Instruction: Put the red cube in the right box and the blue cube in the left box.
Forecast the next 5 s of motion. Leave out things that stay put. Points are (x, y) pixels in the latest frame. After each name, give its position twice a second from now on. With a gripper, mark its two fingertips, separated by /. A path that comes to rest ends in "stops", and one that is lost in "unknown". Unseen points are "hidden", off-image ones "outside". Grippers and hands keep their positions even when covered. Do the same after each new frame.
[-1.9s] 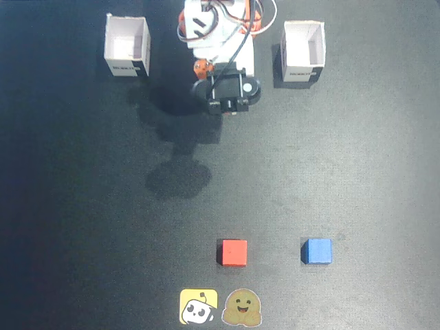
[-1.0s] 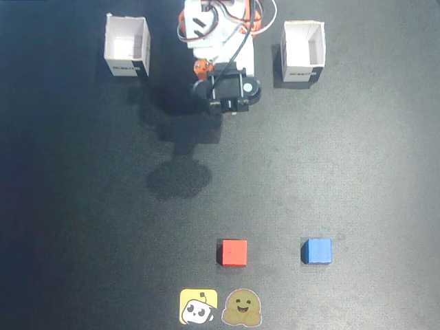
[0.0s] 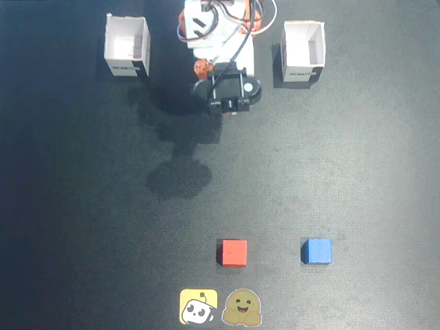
gripper: (229, 112)/(229, 112) (229, 113)/(229, 113) (230, 136)/(230, 136) (227, 175)/(219, 176) (240, 202)/(214, 204) (242, 213)/(215, 215) (245, 223)/(218, 225) (248, 241)/(221, 242) (249, 254)/(216, 255) (256, 254)/(223, 254) (255, 256)/(223, 256)

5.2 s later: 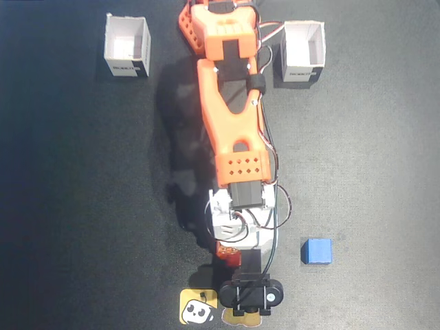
red cube: (238, 254) (237, 249) (215, 232) (182, 170) (151, 113) (120, 68) (112, 46) (114, 36) (120, 34) (132, 42) (132, 42)
gripper: (253, 255)/(230, 255) (249, 249)/(229, 249) (228, 231)/(206, 230) (188, 181)/(166, 178) (163, 129)/(143, 121) (125, 76)/(108, 63) (116, 47)/(105, 30) (121, 40)/(116, 22) (122, 42)/(117, 21) (119, 42)/(118, 39) (139, 75)/(139, 75)

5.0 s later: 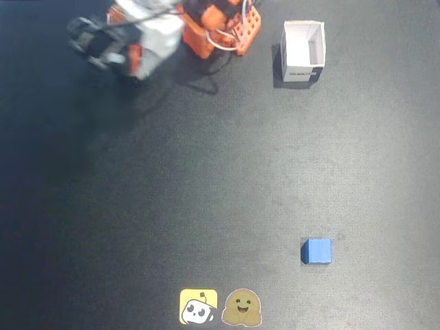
gripper: (139, 75)/(139, 75) (196, 99)/(196, 99) (228, 105)/(228, 105) (243, 123)/(243, 123) (267, 169)/(266, 169) (275, 197)/(275, 197) (292, 219)/(292, 219) (306, 229)/(306, 229) (312, 242)/(312, 242) (317, 249)/(309, 249) (324, 256)/(303, 255)

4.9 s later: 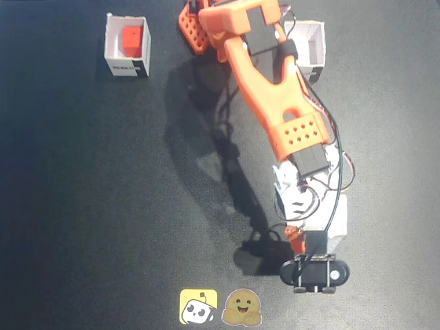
blue cube: hidden (318, 251) (318, 251) (318, 251) (318, 251) (318, 251) (320, 250) (316, 245) (314, 227) (323, 192) (333, 151)
gripper: (325, 255)/(308, 254) (330, 253)/(298, 251) (334, 248)/(295, 244) (341, 251)/(304, 247) (339, 251)/(309, 247) (333, 249)/(304, 246) (330, 251)/(311, 249) (327, 244)/(308, 242) (321, 230)/(302, 229) (334, 190)/(315, 192) (337, 149)/(318, 152)

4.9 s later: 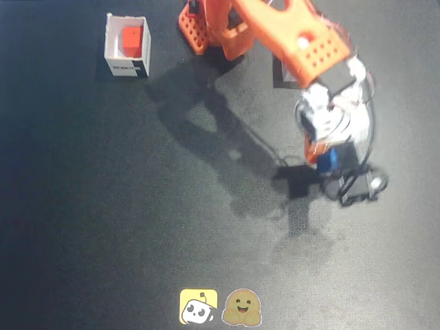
blue cube: (330, 160) (347, 112) (340, 89) (333, 66) (323, 46) (318, 45) (315, 45) (316, 49) (300, 57) stops
gripper: (338, 155)/(319, 158) (350, 105)/(332, 111) (347, 76)/(331, 85) (333, 50)/(319, 60) (319, 36)/(306, 47) (309, 31)/(296, 43) (313, 37)/(300, 49) (317, 39)/(303, 53) (314, 38)/(308, 45) (309, 58)/(309, 58) (275, 103)/(275, 103)

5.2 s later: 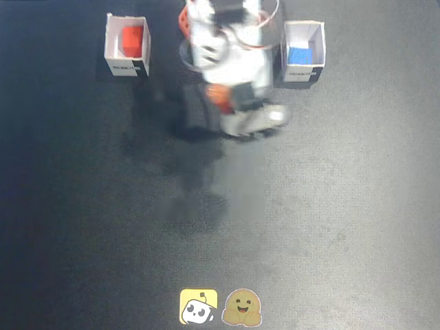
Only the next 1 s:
gripper: (238, 118)/(238, 118) (216, 114)/(216, 114) (214, 113)/(214, 113)

